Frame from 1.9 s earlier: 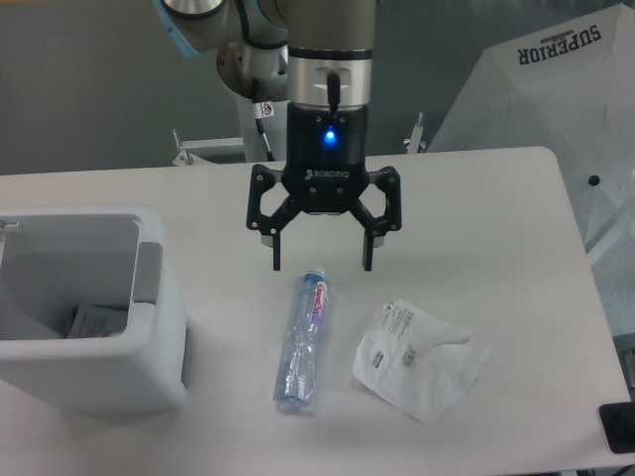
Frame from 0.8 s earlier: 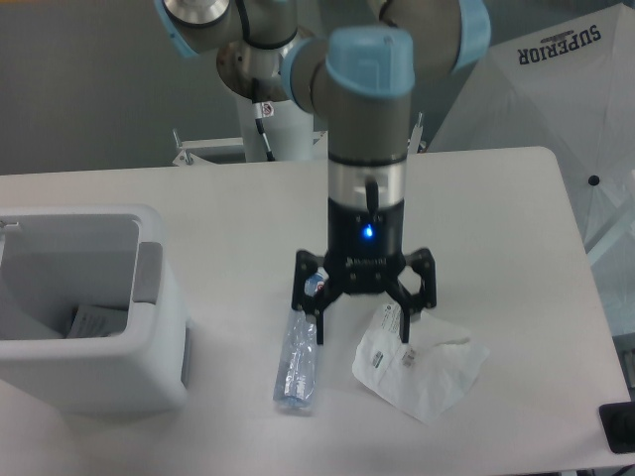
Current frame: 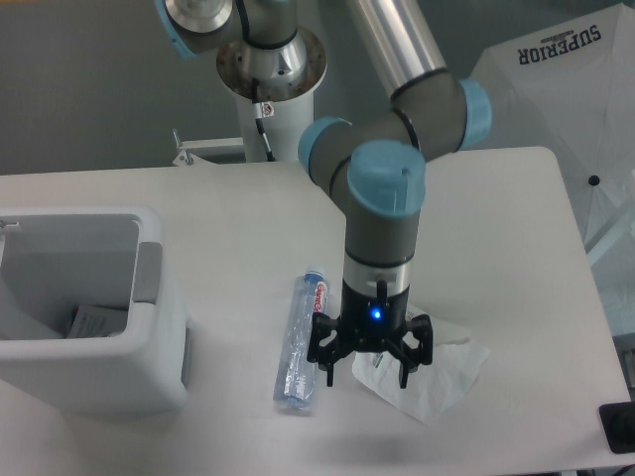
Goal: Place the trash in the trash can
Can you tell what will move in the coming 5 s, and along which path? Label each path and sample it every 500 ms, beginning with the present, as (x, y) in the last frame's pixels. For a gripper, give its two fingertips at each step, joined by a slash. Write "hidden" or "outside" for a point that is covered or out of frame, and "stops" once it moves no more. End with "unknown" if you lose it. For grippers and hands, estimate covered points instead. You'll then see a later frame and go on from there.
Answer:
clear plastic bottle: (303, 340) (303, 340) (303, 340) (303, 340) (303, 340) (305, 341) (311, 346) (318, 356) (302, 347) (200, 296) (63, 287)
gripper: (401, 382)/(334, 382) (363, 386)/(303, 376) (322, 388)/(268, 372) (322, 389)/(270, 373) (323, 388)/(272, 372) (314, 387)/(279, 376) (313, 388)/(281, 379) (329, 388)/(290, 380) (347, 400)/(292, 395) (236, 313)/(168, 303) (64, 316)/outside

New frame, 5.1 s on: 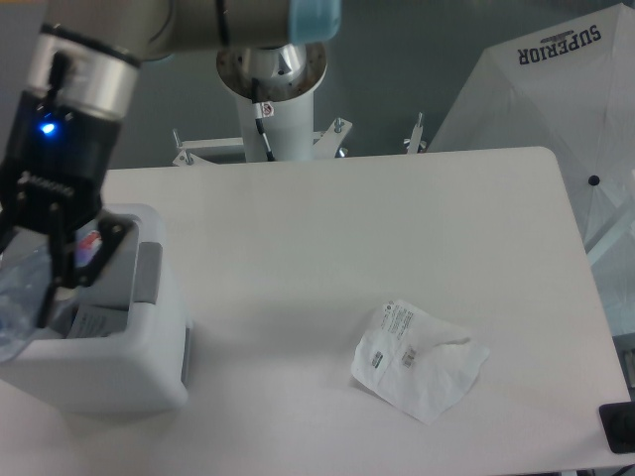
clear plastic bottle: (34, 290) (36, 315) (91, 321) stops
white plastic wrapper: (419, 360) (419, 360) (419, 360) (419, 360) (419, 360) (419, 360) (419, 360) (424, 358) (429, 355) (423, 360) (395, 379)
gripper: (40, 324)/outside (30, 325)/outside (228, 315)/(136, 302) (426, 281)/(358, 297) (430, 318)/(372, 326) (398, 329)/(342, 333) (381, 349)/(327, 349) (385, 364)/(334, 363) (376, 368)/(350, 367) (383, 361)/(383, 361) (368, 359)/(368, 359)

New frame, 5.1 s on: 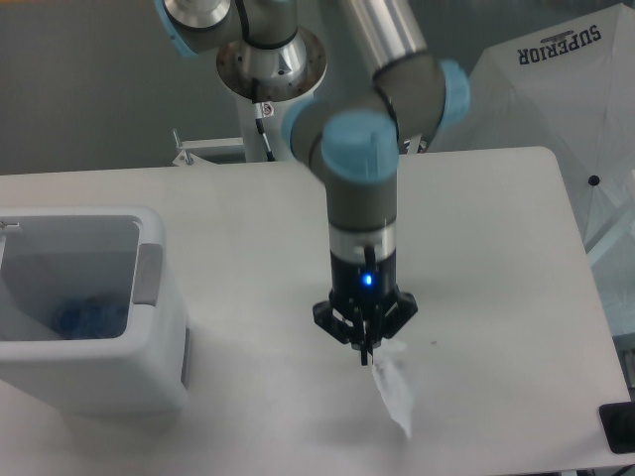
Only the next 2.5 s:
white plastic wrapper: (392, 381) (289, 313) (121, 247) (14, 243) (15, 245) (26, 253)
gripper: (365, 360)/(365, 360) (305, 275)/(305, 275) (91, 170)/(91, 170) outside outside (23, 214)/(23, 214)

